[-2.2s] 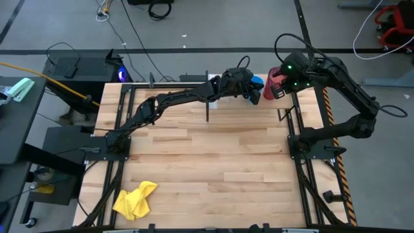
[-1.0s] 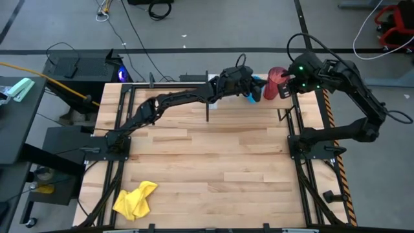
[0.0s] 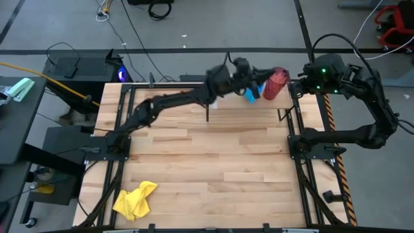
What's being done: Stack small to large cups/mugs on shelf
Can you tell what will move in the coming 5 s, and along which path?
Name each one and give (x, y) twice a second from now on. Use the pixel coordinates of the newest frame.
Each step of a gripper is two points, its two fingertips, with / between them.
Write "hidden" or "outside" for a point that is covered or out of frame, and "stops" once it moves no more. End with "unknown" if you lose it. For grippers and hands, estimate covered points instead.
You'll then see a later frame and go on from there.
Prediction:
robot's left gripper: (274, 68)/(275, 69) (279, 81)/(280, 82) (275, 75)/(275, 76) (232, 68)/(232, 69) (204, 84)/(204, 85) (209, 79)/(209, 80) (250, 64)/(250, 64) (264, 64)/(264, 64) (265, 72)/(266, 72) (264, 76)/(264, 76) (264, 79)/(264, 79)
robot's right gripper: (292, 85)/(293, 84) (292, 85)/(293, 85) (292, 84)/(292, 83) (292, 83)/(292, 83) (292, 83)/(292, 83) (292, 83)/(292, 83) (292, 84)/(292, 83) (293, 84)/(294, 84) (293, 84)/(294, 83) (289, 83)/(290, 83) (285, 80)/(285, 80)

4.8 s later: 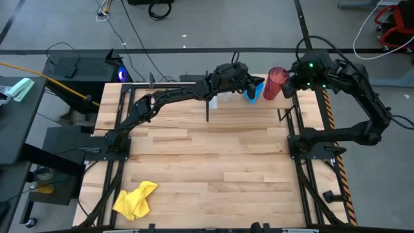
robot's left gripper: (264, 79)/(264, 79) (264, 78)/(264, 79) (261, 74)/(262, 75) (262, 75)/(262, 76) (263, 76)/(263, 77) (263, 77)/(263, 77) (263, 79)/(263, 80) (264, 81)/(264, 82) (269, 86)/(269, 87) (261, 89)/(261, 89) (240, 71)/(240, 71)
robot's right gripper: (286, 81)/(286, 81) (282, 81)/(282, 80) (280, 80)/(280, 80) (285, 75)/(286, 75) (285, 73)/(285, 73) (286, 72)/(286, 72) (287, 71)/(287, 71) (289, 71)/(289, 71) (288, 80)/(289, 80) (302, 83)/(302, 83) (285, 73)/(285, 73)

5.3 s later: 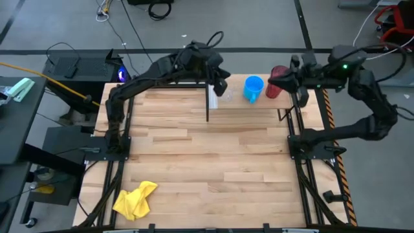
robot's left gripper: (230, 73)/(231, 74) (212, 74)/(213, 75) (193, 72)/(193, 72) (168, 76)/(168, 76) (167, 94)/(167, 94) (169, 101)/(170, 102) (147, 94)/(147, 95) (126, 95)/(126, 96) (121, 102)/(120, 103) (133, 105)/(133, 106) (151, 115)/(150, 116)
robot's right gripper: (269, 80)/(269, 80) (275, 97)/(274, 97) (269, 110)/(269, 110) (262, 123)/(262, 122) (261, 124)/(261, 124) (264, 119)/(263, 119) (300, 99)/(300, 99) (321, 91)/(321, 91) (336, 88)/(336, 87) (320, 99)/(319, 98) (285, 119)/(285, 119)

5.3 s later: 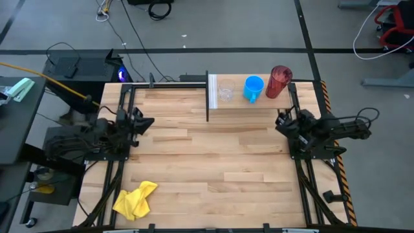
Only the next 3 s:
robot's left gripper: (155, 119)/(155, 120) (159, 122)/(159, 123) (162, 127)/(162, 129) stops
robot's right gripper: (276, 127)/(276, 127) (264, 137)/(263, 137) (258, 142)/(257, 142) stops

